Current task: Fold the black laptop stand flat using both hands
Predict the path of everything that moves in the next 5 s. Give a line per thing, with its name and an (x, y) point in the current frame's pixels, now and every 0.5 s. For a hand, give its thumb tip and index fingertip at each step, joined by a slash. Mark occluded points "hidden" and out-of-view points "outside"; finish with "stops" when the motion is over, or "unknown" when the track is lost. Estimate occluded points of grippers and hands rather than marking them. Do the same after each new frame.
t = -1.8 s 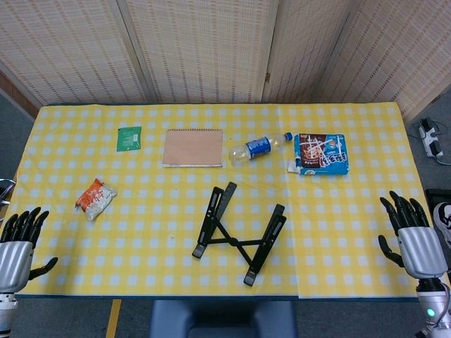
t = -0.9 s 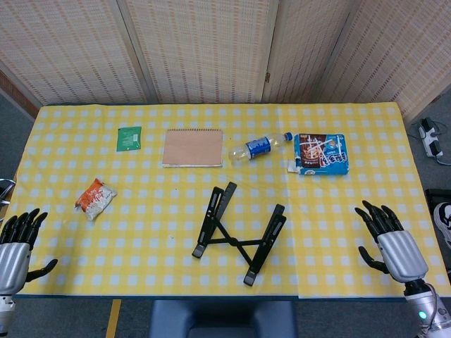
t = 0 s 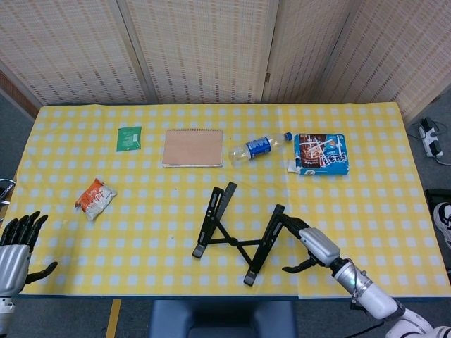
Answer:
black folding laptop stand: (239, 233) (228, 231) (216, 228) (210, 229) (208, 232) stops
left robot hand: (57, 263)/(47, 215) (57, 263)/(47, 216) (57, 264)/(48, 217) (65, 264)/(59, 216) (78, 261)/(76, 214) (79, 264)/(77, 217) (81, 266)/(80, 219) (82, 267)/(81, 220) (84, 267)/(83, 220) (105, 263)/(109, 220) (140, 258)/(150, 226)
right robot hand: (283, 269)/(276, 216) (259, 259)/(245, 209) (235, 251)/(220, 202) (232, 262)/(213, 213) (233, 291)/(205, 240) (236, 300)/(202, 248) (241, 301)/(208, 248) (244, 292)/(218, 243) (243, 295)/(217, 249) (242, 300)/(214, 249) (240, 302)/(209, 245)

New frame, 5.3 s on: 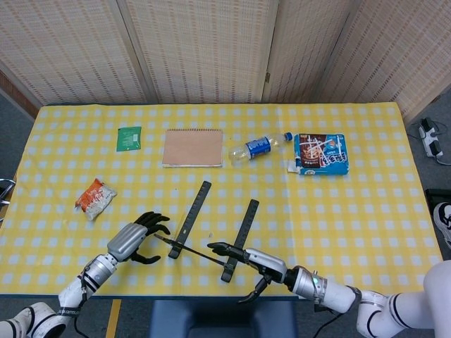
left robot hand: (160, 257)/(170, 234) (170, 251)/(175, 238) (174, 249)/(177, 240) (174, 249)/(176, 240) (174, 248)/(175, 240) (173, 247)/(174, 241) (173, 249)/(174, 236) (170, 251)/(173, 215) (159, 250)/(162, 213) stops
right robot hand: (238, 302)/(207, 245) (237, 299)/(208, 244) (237, 298)/(210, 243) (238, 297)/(211, 243) (238, 297)/(211, 243) (238, 297)/(211, 245) (239, 298)/(212, 245) (235, 294)/(212, 239) (222, 278)/(209, 223) (231, 262)/(224, 208) (258, 244)/(261, 189)

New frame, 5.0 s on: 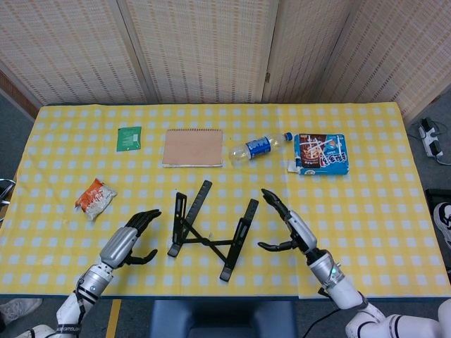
black folding laptop stand: (212, 231) (214, 230) (214, 230) (214, 230) (214, 230) (213, 230) (197, 228) stops
left robot hand: (156, 250)/(161, 212) (159, 238)/(172, 200) (165, 232)/(184, 195) (164, 233)/(182, 195) (158, 235)/(175, 196) (155, 236)/(172, 197) (153, 235)/(170, 195) (150, 213)/(170, 176) (159, 204)/(186, 174) (164, 209)/(192, 182) (168, 214)/(197, 187)
right robot hand: (258, 244)/(261, 189) (269, 257)/(266, 204) (267, 256)/(250, 215) (266, 240)/(247, 209) (260, 226)/(245, 205) (250, 222)/(237, 204) (232, 217)/(218, 200) (230, 220)/(215, 205) (229, 234)/(216, 221) (228, 237)/(216, 225) (224, 242)/(212, 230)

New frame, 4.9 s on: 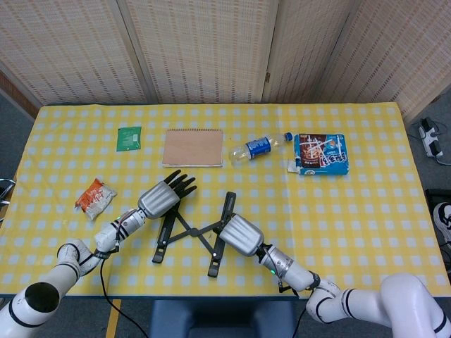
black folding laptop stand: (195, 229) (197, 231) (195, 232) (194, 233) (193, 237) (193, 237) (193, 236) (191, 236) (192, 236) (199, 239) (201, 239)
left robot hand: (168, 213)/(197, 187) (169, 216)/(198, 188) (171, 219)/(200, 191) (174, 222)/(203, 194) (174, 223)/(201, 192) (161, 219)/(182, 183) (148, 220)/(166, 181) (142, 220)/(159, 180) (140, 221)/(157, 181) (143, 221)/(160, 182) (134, 217)/(146, 175)
right robot hand: (225, 241)/(213, 229) (218, 249)/(206, 237) (214, 250)/(200, 237) (207, 250)/(194, 237) (200, 253)/(186, 242) (188, 254)/(173, 247) (182, 255)/(170, 248) (177, 254)/(165, 247) (178, 254)/(166, 246) (185, 254)/(173, 247) (221, 238)/(201, 225)

